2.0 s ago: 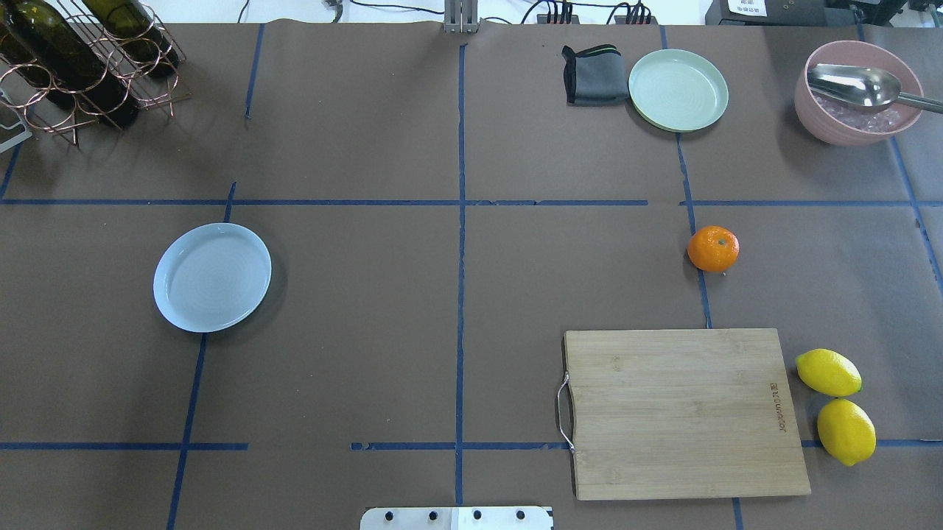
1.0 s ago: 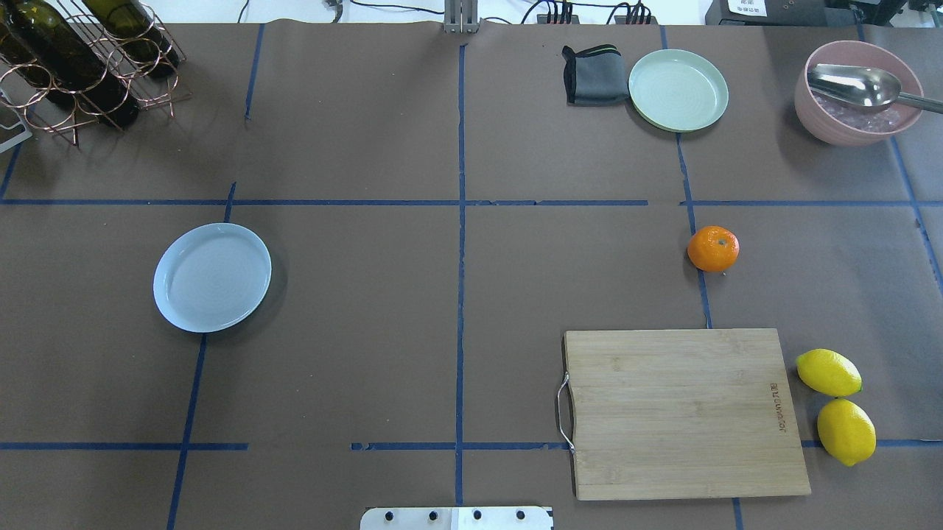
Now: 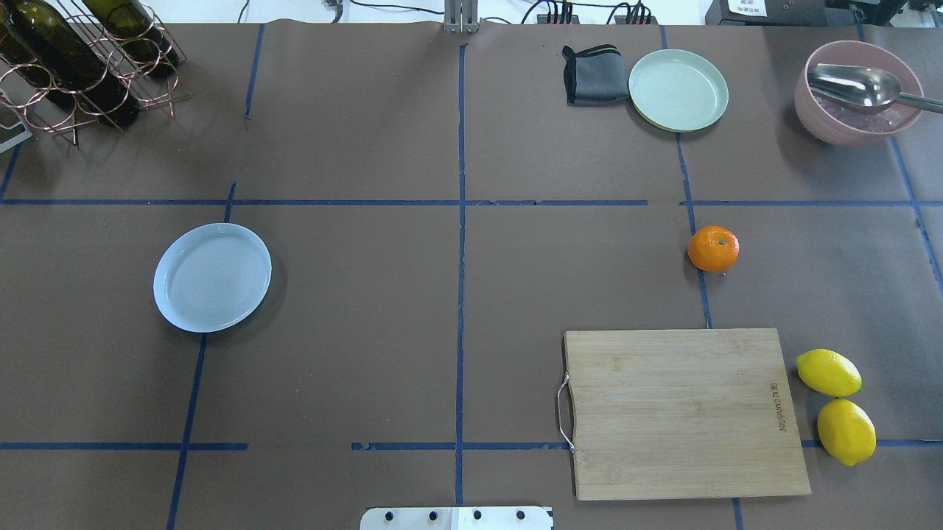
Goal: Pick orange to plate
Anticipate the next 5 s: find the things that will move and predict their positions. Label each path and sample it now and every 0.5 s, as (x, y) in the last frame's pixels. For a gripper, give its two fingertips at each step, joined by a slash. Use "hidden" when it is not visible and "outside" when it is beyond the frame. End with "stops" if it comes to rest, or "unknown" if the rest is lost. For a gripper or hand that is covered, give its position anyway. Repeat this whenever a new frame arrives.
light blue plate: (212, 277) (212, 277) (212, 277) (212, 277) (213, 276) (228, 266) (251, 253) (358, 214) (449, 232) (467, 250) (467, 250)
robot's left gripper: outside (49, 218)/(92, 231) (110, 256)/(154, 259) (144, 253)/(168, 255) (155, 254)/(174, 255) (170, 258)/(172, 258) (197, 242)/(199, 243) (306, 199)/(308, 199) (404, 227)/(406, 227) (413, 245)/(419, 244) (391, 236)/(426, 232)

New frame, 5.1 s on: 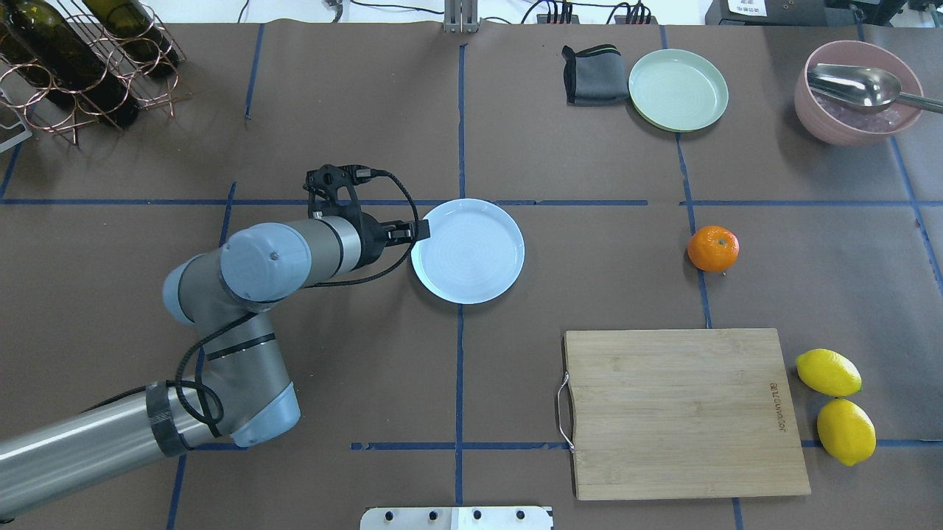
robot's left gripper: (383, 231)/(423, 227) (266, 180)/(316, 194) (16, 117)/(63, 155) outside outside outside stops
robot's right gripper: outside outside outside outside outside (900, 182)/outside (755, 201)/(804, 181) (699, 230)/(749, 210) (692, 241)/(743, 222) (691, 243)/(738, 224) (696, 250)/(742, 232)

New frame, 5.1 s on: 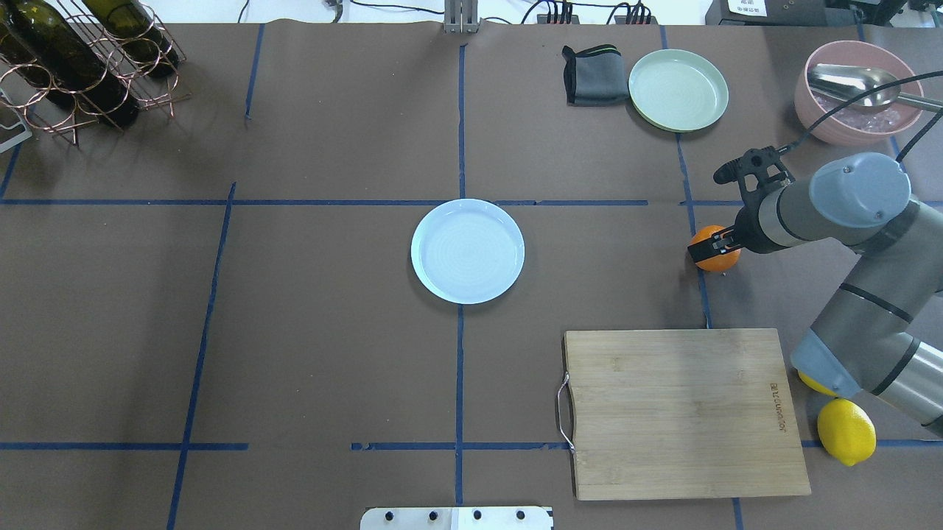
orange: (715, 249) (711, 248) (675, 234) (567, 216) (481, 221) (473, 237) stops
robot's right gripper: (695, 252)/(741, 234) (689, 264)/(733, 245) (668, 250)/(706, 235) (528, 223)/(574, 216) (450, 230)/(495, 225) (445, 246)/(487, 241) (449, 249)/(492, 244) (435, 231)/(489, 226) (526, 148)/(585, 136) (763, 87)/(815, 63) outside

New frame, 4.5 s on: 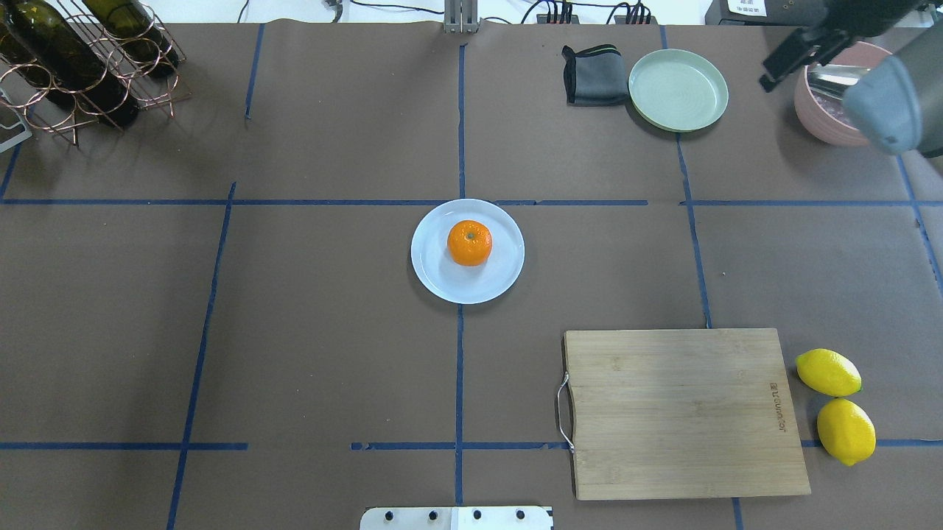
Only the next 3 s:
robot's right gripper: (765, 87)/(817, 63) outside outside outside stops

